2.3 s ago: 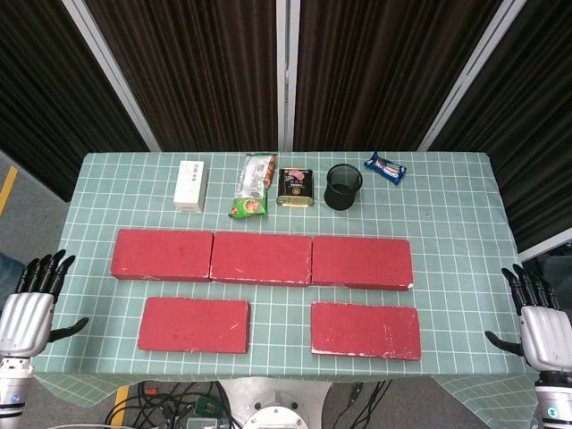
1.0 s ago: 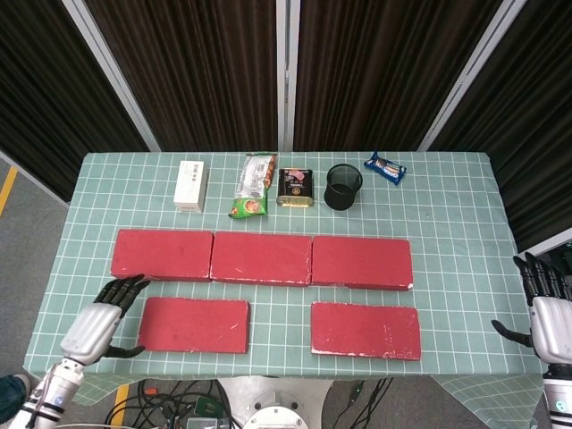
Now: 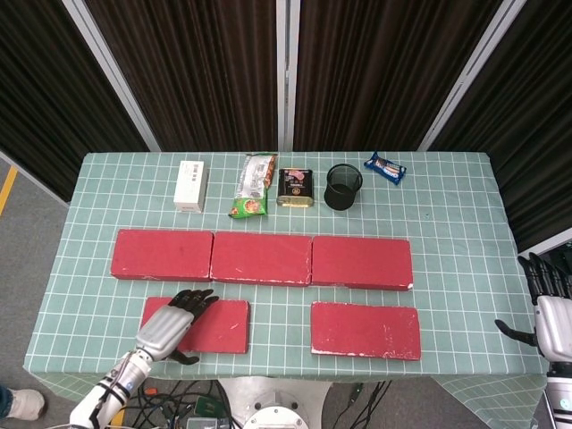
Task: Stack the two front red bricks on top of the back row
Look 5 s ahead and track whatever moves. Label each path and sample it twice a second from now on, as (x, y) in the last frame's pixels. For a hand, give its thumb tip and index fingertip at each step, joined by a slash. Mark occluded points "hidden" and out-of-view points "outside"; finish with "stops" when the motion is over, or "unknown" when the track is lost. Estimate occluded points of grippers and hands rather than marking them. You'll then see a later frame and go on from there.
red brick: (194, 324) (194, 324) (194, 323) (195, 324) (190, 310) (183, 283) (193, 258) (202, 252) stops
left robot hand: (198, 359)/(218, 298) (202, 356)/(222, 296) (203, 353)/(222, 293) (204, 353)/(222, 294) (199, 341)/(216, 279) (193, 314)/(210, 251) (201, 286)/(220, 228) (209, 279)/(228, 223) (212, 277)/(232, 223) stops

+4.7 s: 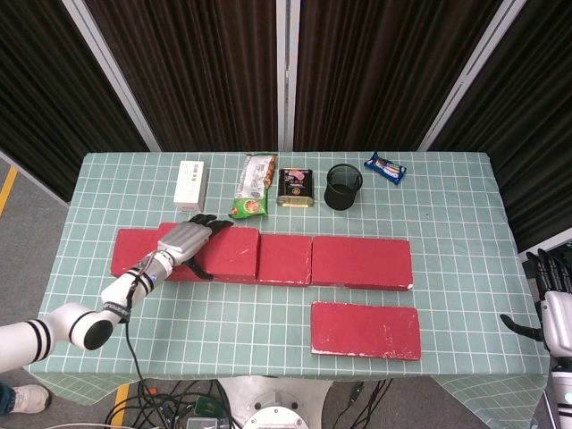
left robot hand: (213, 277)/(232, 223) (214, 277)/(233, 223) (214, 277)/(235, 222) (214, 280)/(236, 225) (214, 280)/(236, 225) (214, 281)/(236, 226) (213, 281)/(235, 226) (213, 282)/(235, 227) (207, 277)/(228, 221) (193, 267)/(212, 206) (123, 279)/(127, 213)
right robot hand: (500, 315)/(527, 253) (501, 315)/(528, 253) (501, 315)/(527, 253) (501, 315)/(527, 253) (501, 315)/(527, 253) (501, 315)/(527, 254) (500, 316)/(526, 254) (500, 316)/(525, 254) (499, 316)/(524, 254) (498, 315)/(522, 253) (440, 345)/(433, 279)

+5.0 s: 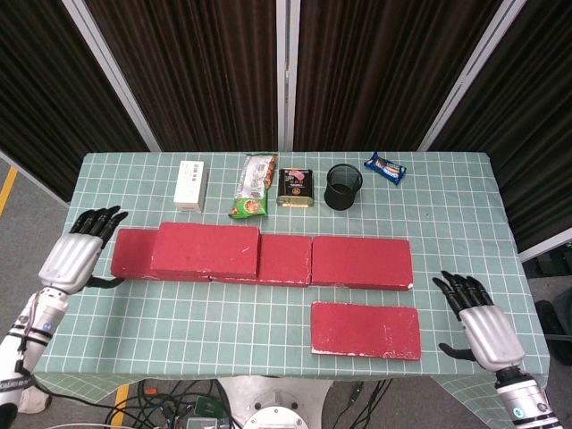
red brick with chipped edges: (366, 330) (366, 330) (366, 330) (365, 329) (363, 328) (358, 283) (343, 253) (326, 252) (315, 253) stops
left robot hand: (123, 279)/(127, 213) (104, 317)/(99, 253) (102, 323)/(97, 258) (100, 323)/(95, 258) (97, 322)/(90, 256) (98, 320)/(90, 254) (100, 318)/(92, 253) stops
right robot hand: (440, 345)/(433, 279) (399, 365)/(376, 303) (377, 361)/(355, 302) (376, 358)/(355, 299) (374, 358)/(355, 297) (369, 313)/(352, 248) (354, 281)/(333, 222) (338, 278)/(317, 221) (327, 278)/(307, 221) (324, 279)/(304, 223) (322, 278)/(303, 222)

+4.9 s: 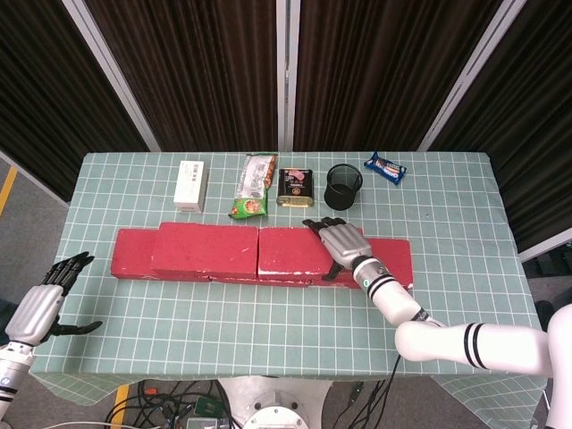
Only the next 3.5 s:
left robot hand: (101, 323)/(94, 256) (101, 324)/(94, 258) (101, 324)/(94, 259) (101, 324)/(94, 259) (100, 324)/(93, 259) (100, 324)/(93, 259) (95, 324)/(86, 260) (85, 327)/(74, 263)
right robot hand: (323, 278)/(303, 222) (321, 278)/(302, 222) (319, 279)/(301, 223) (318, 279)/(300, 223) (318, 280)/(299, 225) (319, 278)/(300, 222) (364, 278)/(351, 214) (443, 306)/(446, 241)

